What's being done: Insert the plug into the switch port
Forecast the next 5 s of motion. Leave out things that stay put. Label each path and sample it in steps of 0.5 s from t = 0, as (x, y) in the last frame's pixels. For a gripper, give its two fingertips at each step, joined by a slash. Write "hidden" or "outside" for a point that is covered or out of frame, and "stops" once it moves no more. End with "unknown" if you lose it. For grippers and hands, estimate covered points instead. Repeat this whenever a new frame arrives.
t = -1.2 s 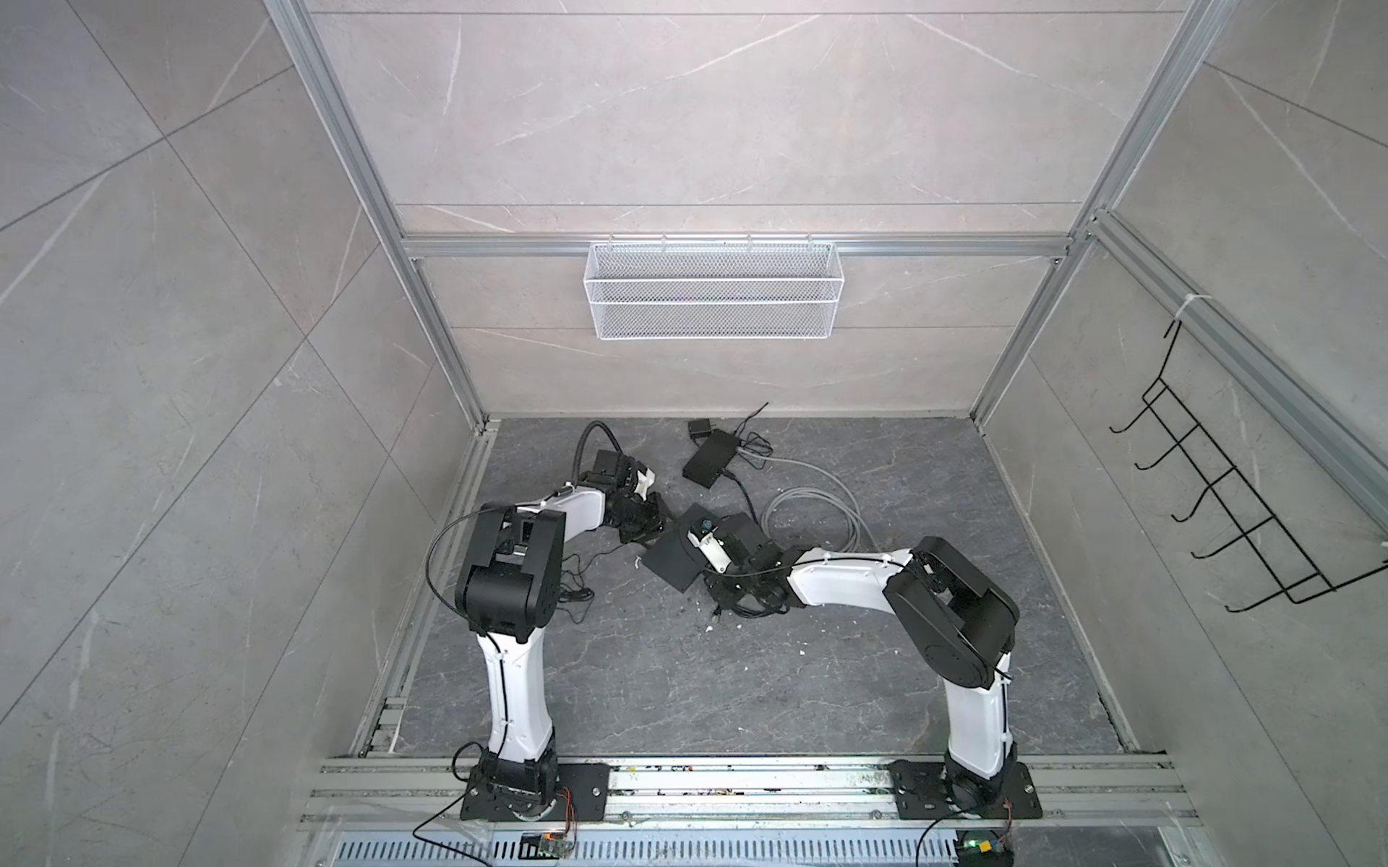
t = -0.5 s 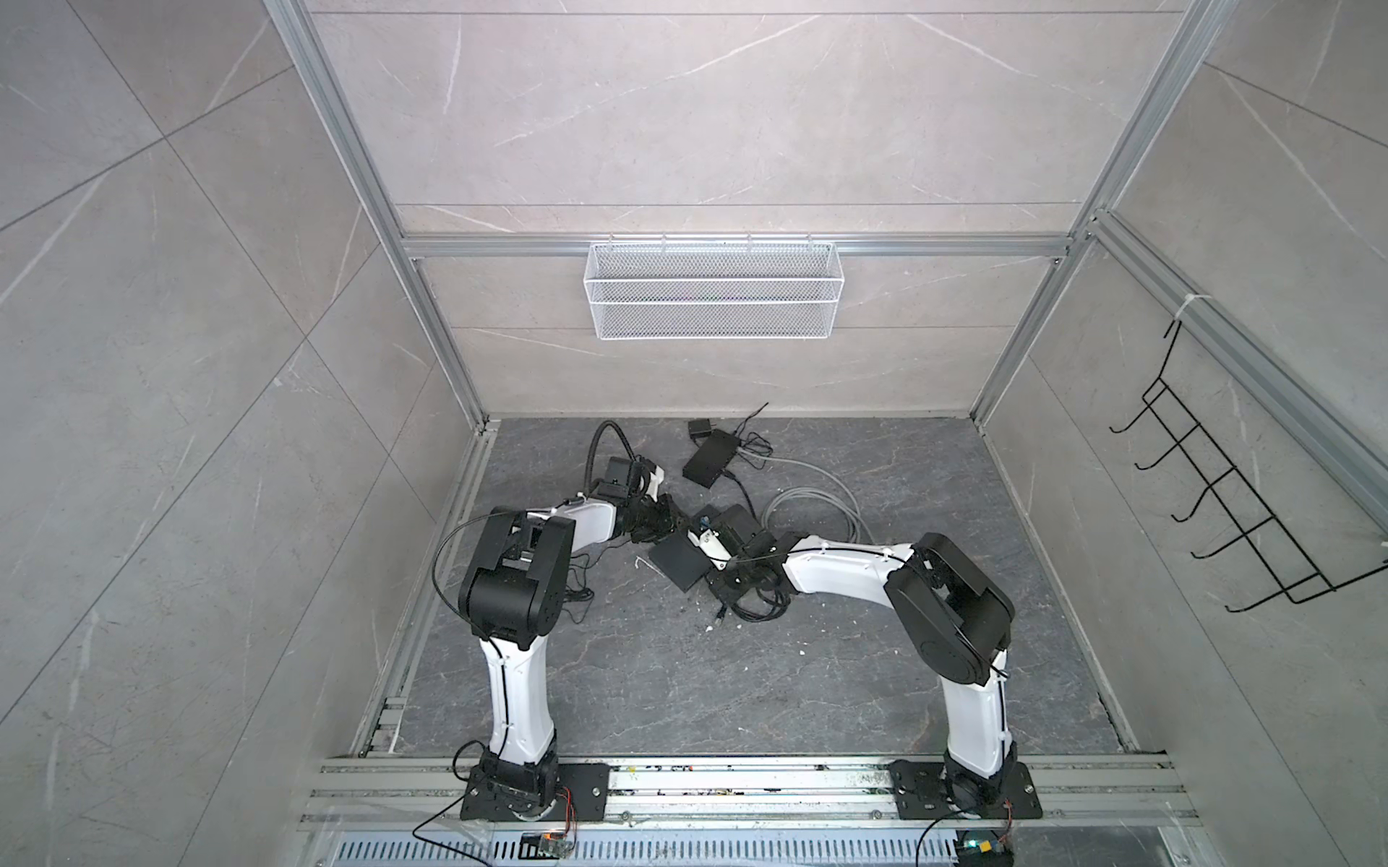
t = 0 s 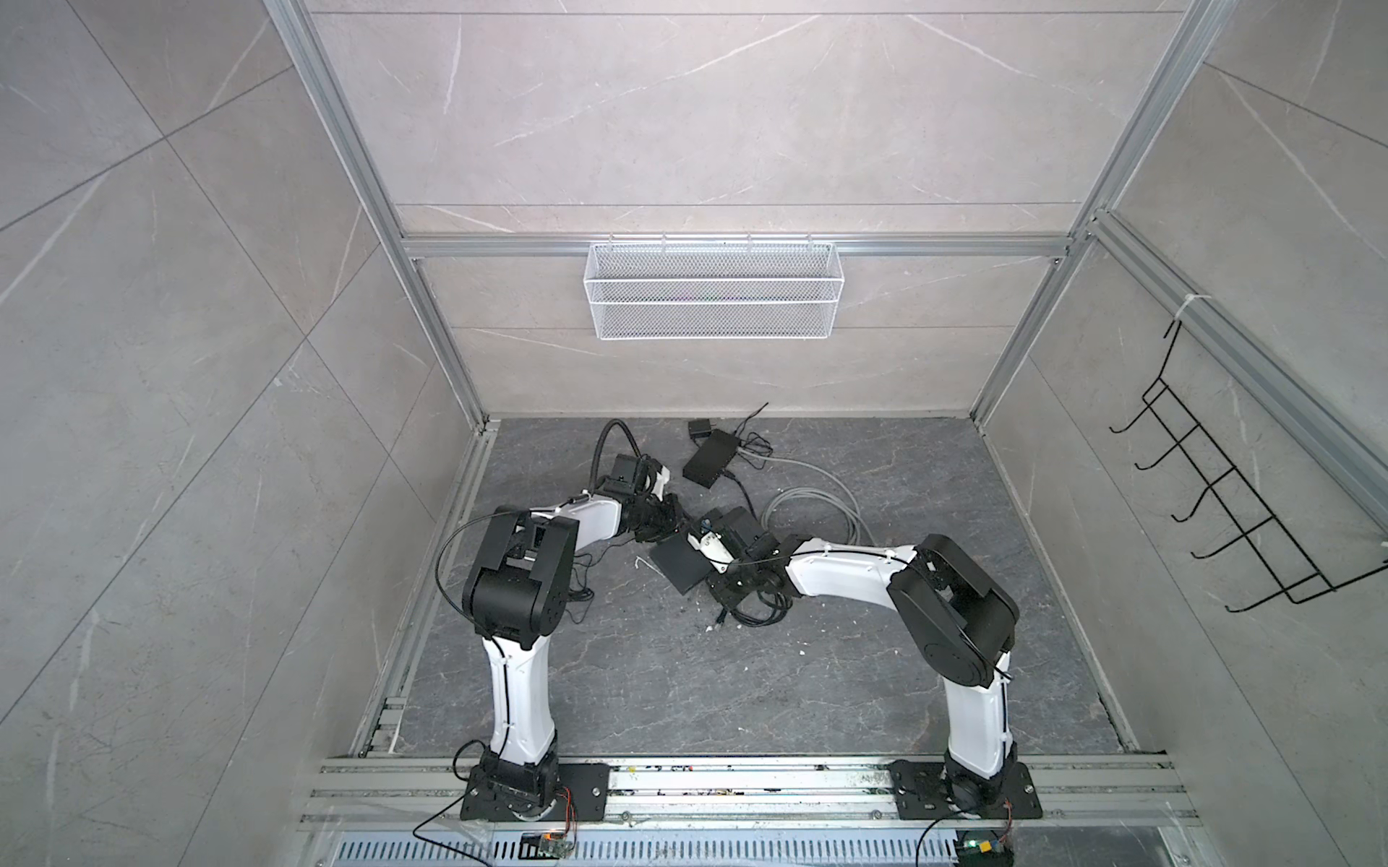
robot's left gripper: (688, 533)/(695, 530) (689, 534)/(695, 531) (689, 534)/(696, 531) (690, 533)/(696, 531) (686, 533)/(692, 530) (657, 535)/(669, 526) (588, 507)/(634, 495) (524, 570)/(576, 564) (518, 558)/(568, 549) (524, 552)/(573, 545) (512, 564)/(563, 552)
robot's right gripper: (710, 587)/(715, 582) (709, 586)/(715, 581) (709, 585)/(716, 580) (706, 581)/(713, 576) (706, 585)/(718, 576) (715, 585)/(737, 566) (784, 563)/(834, 537) (872, 574)/(930, 567) (877, 543)/(931, 543) (867, 537)/(920, 534) (869, 536)/(922, 534)

